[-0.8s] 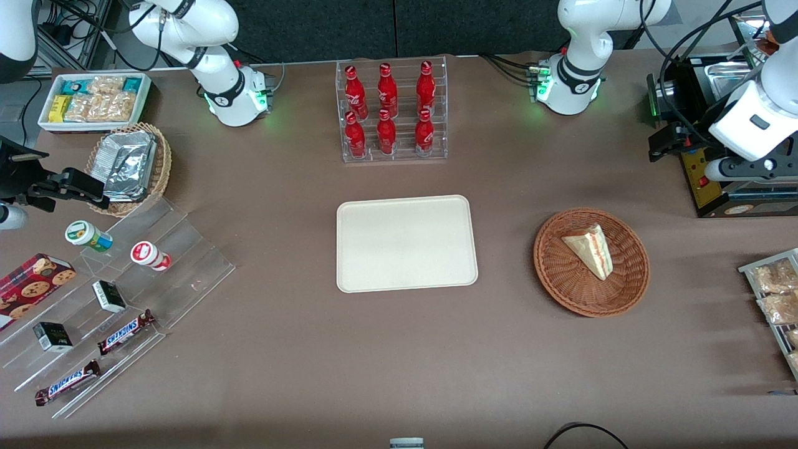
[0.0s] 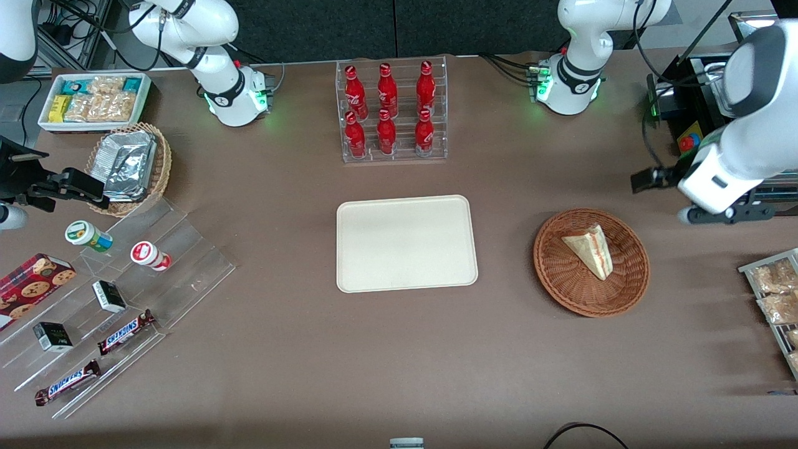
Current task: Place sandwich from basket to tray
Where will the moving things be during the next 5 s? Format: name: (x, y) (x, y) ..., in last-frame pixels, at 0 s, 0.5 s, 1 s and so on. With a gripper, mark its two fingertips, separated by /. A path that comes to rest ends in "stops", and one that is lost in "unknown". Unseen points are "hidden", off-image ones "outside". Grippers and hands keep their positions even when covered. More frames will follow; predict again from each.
wrapped triangular sandwich: (591, 249) (591, 249) (591, 249) (591, 249) (591, 249) (591, 249) (591, 250) (593, 252) (595, 252) (581, 232) (521, 211)
gripper: (636, 187)/(682, 184) (610, 233)/(642, 216) (593, 235)/(621, 218) (582, 241)/(610, 224) (577, 242)/(603, 226) (577, 244)/(603, 228) (579, 244)/(600, 231) (586, 241)/(592, 237) (592, 240)/(596, 238) (589, 215)/(594, 213) (517, 186)/(523, 185)

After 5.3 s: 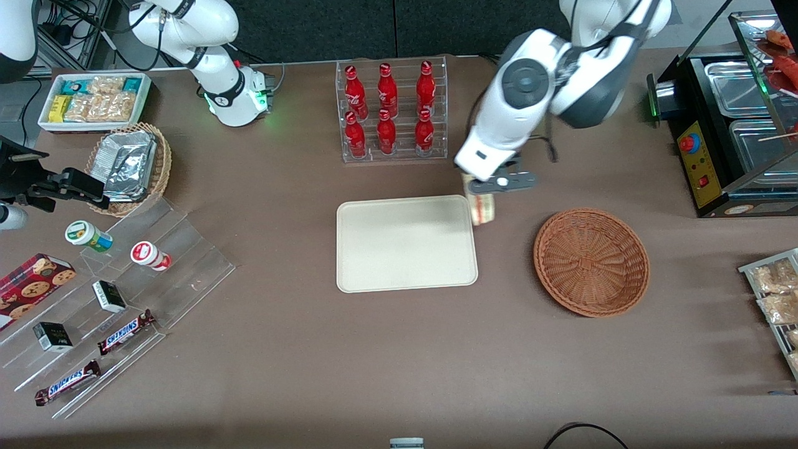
wrapped triangular sandwich: (480, 200) (440, 215) (419, 229) (414, 237) stops
gripper: (475, 175)/(480, 174) (426, 193)/(431, 193) (411, 209)/(416, 208) (410, 219)/(414, 219) (408, 221)/(413, 221) (399, 222)/(421, 221) (421, 210)/(459, 204) (490, 190)/(532, 178) (548, 184)/(594, 177) (638, 161)/(688, 162) (653, 155)/(704, 158)

